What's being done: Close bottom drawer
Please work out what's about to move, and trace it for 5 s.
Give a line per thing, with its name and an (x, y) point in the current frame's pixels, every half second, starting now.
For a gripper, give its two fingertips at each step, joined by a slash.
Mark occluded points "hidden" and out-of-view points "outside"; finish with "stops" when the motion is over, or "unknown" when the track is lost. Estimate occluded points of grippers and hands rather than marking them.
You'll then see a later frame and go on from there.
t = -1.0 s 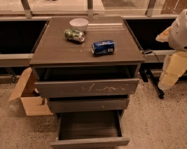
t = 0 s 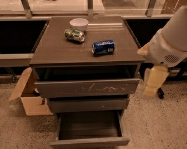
white robot gripper with yellow fingers: (138, 52)/(144, 98) (114, 78)/(121, 117) (109, 85)/(116, 122) (106, 88)/(114, 125) (103, 98)/(113, 136) (101, 111)/(113, 146) (101, 120)/(112, 148) (102, 126)/(112, 148) (101, 128)/(112, 148) (99, 132)/(109, 148) (99, 139)/(109, 148)

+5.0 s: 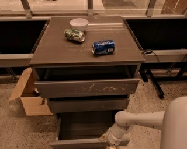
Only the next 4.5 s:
gray wooden drawer: (90, 130) (90, 130) (90, 130) (90, 129) (89, 127) (89, 125) (89, 123) (89, 123) (89, 121) (89, 118)
white robot gripper with yellow fingers: (99, 139)/(109, 148) (101, 146)/(108, 148) (102, 148)/(109, 148) (101, 145)/(109, 148) (101, 138)/(111, 148) (104, 135)/(113, 148) (107, 132)/(113, 148) (109, 132)/(112, 142) (110, 127)/(116, 143) (112, 121)/(118, 143)

